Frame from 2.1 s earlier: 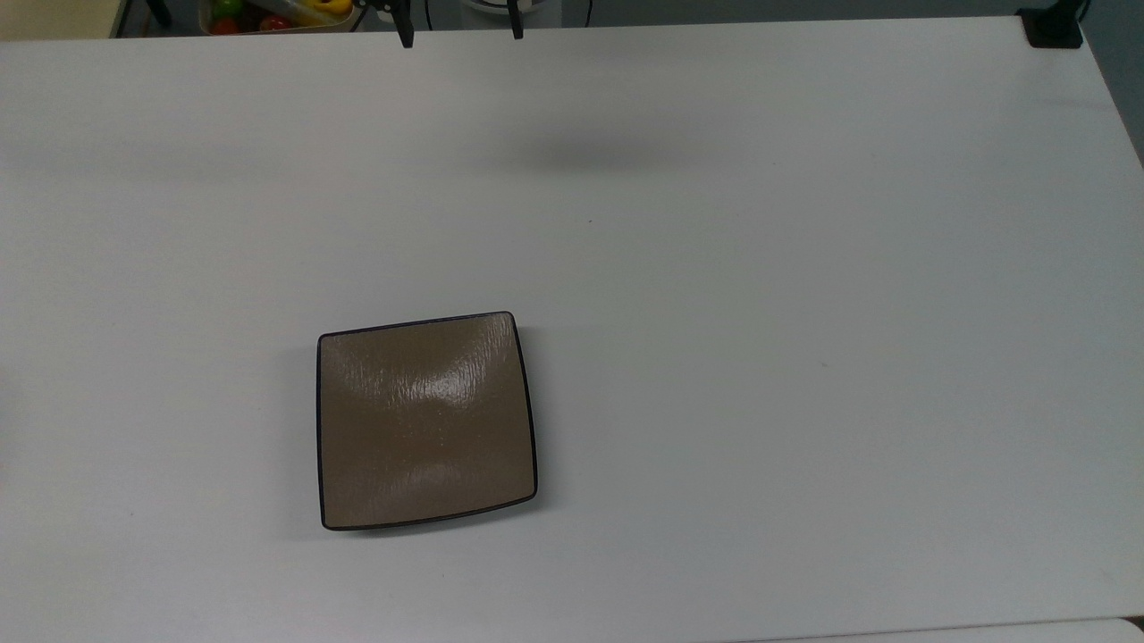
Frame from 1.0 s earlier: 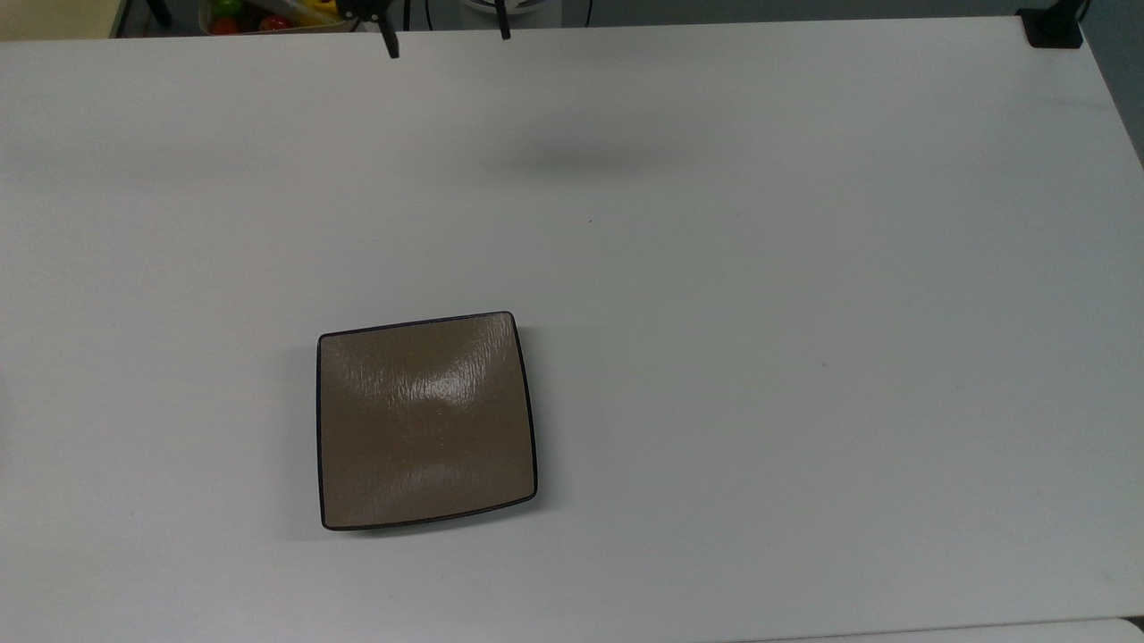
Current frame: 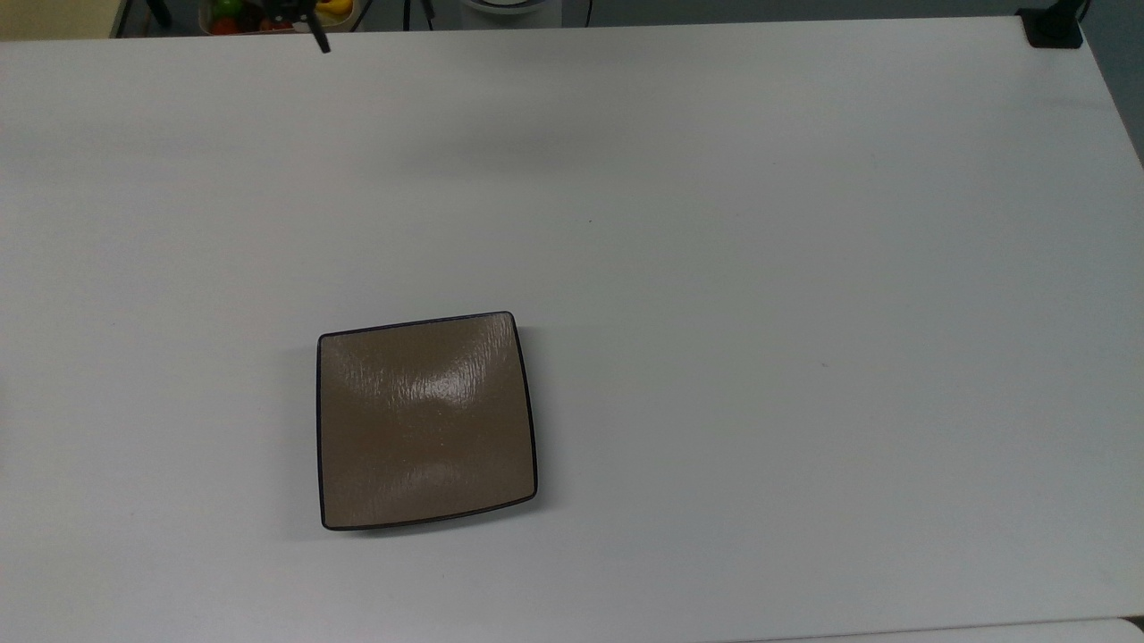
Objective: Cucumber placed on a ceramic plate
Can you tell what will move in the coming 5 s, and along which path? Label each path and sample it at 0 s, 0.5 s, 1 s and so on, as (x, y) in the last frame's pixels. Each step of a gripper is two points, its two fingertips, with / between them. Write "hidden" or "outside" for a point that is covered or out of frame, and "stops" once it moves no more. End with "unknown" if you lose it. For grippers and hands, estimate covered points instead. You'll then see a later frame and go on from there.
gripper: (328, 47)/(422, 17) (206, 103)/(309, 90) (58, 190)/(167, 198) outside/(43, 270) outside outside outside outside outside outside outside

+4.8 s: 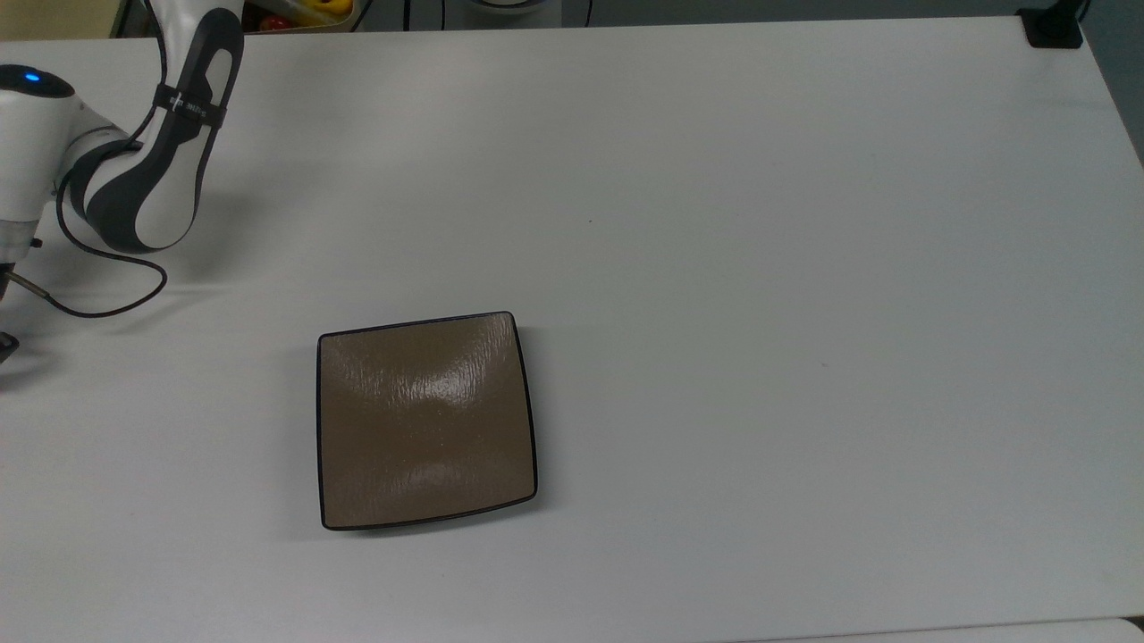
green cucumber: hidden hidden (55, 427) (178, 398) (320, 382) (393, 395) (405, 394) (409, 393) (423, 399) (405, 400) (411, 403)
gripper: outside outside outside (141, 322)/(189, 327) (316, 315)/(355, 320) (374, 331)/(407, 338) (389, 332)/(420, 340) (393, 332)/(424, 340) (376, 322)/(441, 339) (378, 279)/(454, 295) (385, 75)/(475, 86)

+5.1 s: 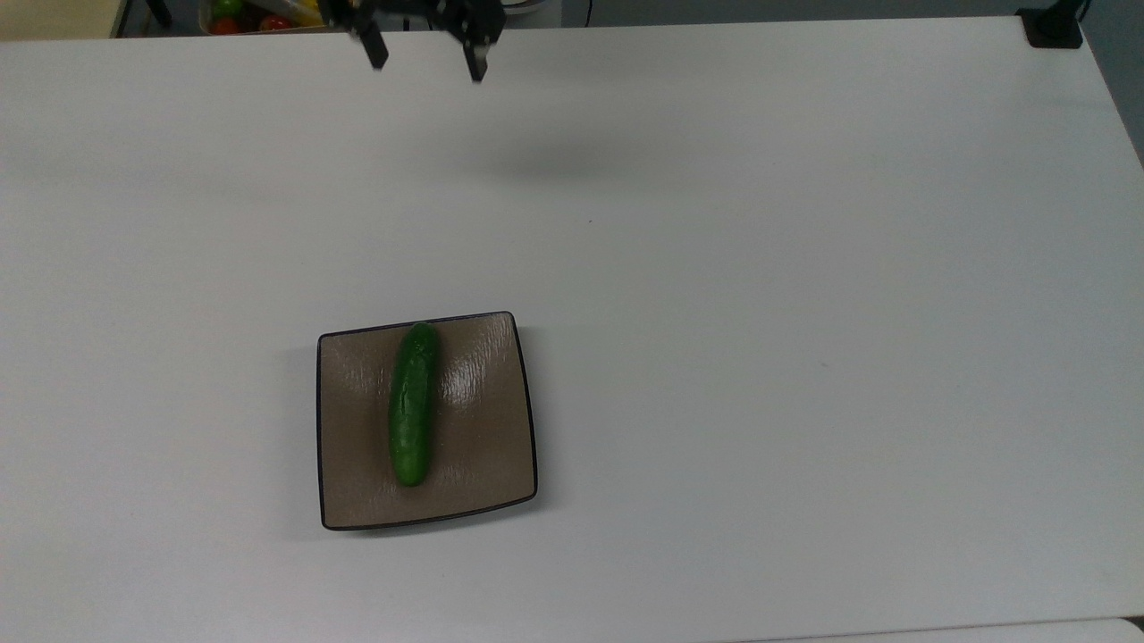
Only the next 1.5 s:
gripper: (387, 57)/(477, 68) outside (413, 49)/(510, 47) unknown

